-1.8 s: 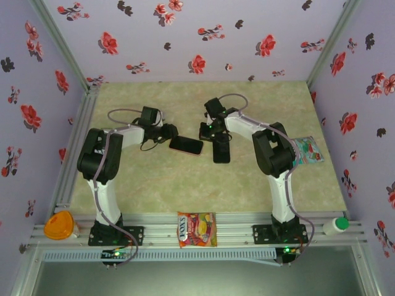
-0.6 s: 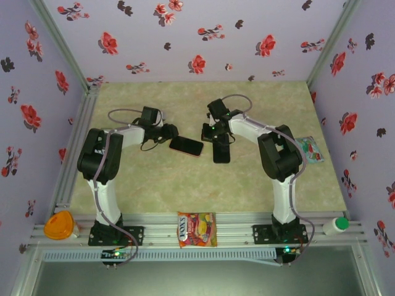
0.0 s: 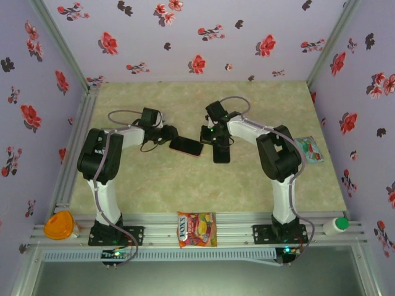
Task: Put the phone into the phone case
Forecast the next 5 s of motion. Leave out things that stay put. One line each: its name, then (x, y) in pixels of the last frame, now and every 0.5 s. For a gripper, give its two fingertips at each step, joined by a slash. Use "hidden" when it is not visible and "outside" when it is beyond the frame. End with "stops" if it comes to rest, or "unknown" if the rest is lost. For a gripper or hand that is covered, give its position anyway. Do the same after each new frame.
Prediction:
robot's left gripper: (172, 138)/(177, 135) (172, 138)/(177, 135) (172, 138)/(177, 135) (172, 138)/(177, 135) (172, 138)/(178, 135) (172, 138)/(178, 135) (172, 138)/(178, 135) (167, 136)/(173, 133) (166, 150)/(172, 147) (172, 152)/(177, 149) (175, 150)/(180, 146)
robot's right gripper: (203, 142)/(203, 142) (203, 143)/(203, 143) (202, 144)/(203, 144) (202, 145)/(203, 145) (202, 146)/(203, 146) (202, 147)/(202, 147) (202, 146)/(202, 147) (197, 146)/(201, 147) (193, 133)/(195, 134) (196, 138)/(198, 139) (196, 140)/(199, 140)

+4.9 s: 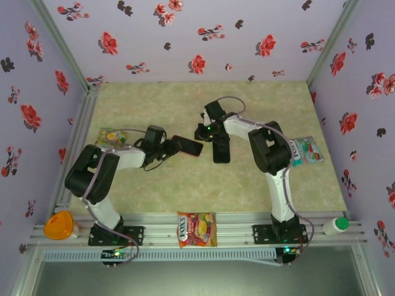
phone in pink case: (186, 146) (189, 148) (190, 151) (191, 152) (191, 152) (191, 152) (192, 152) stops
robot's left gripper: (174, 151)/(179, 147) (177, 145)/(182, 142) (181, 149)/(186, 146) (182, 148)/(188, 145) (183, 147)/(189, 144) (184, 147)/(190, 144) (184, 146)/(190, 143) (184, 146)/(190, 143) (182, 141)/(188, 138) (149, 124)/(168, 119) (109, 134)/(132, 130)
robot's right gripper: (196, 139)/(198, 140) (199, 146)/(201, 147) (199, 156)/(201, 156) (200, 156)/(202, 156) (202, 147)/(204, 148) (201, 147)/(203, 148) (201, 146)/(203, 147) (201, 145)/(203, 145) (203, 134)/(206, 135) (227, 120)/(245, 124) (257, 121)/(278, 124)

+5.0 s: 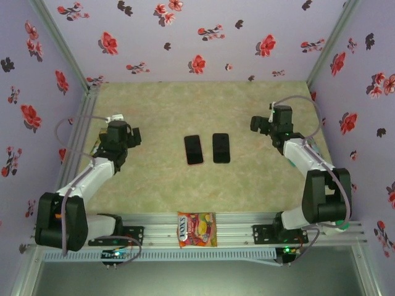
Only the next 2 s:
robot's left gripper: (110, 134)/(132, 130) (103, 138)/(126, 135) (109, 138)/(130, 136) stops
robot's right gripper: (257, 121)/(278, 124) (265, 123)/(286, 127) (266, 136)/(286, 141) stops

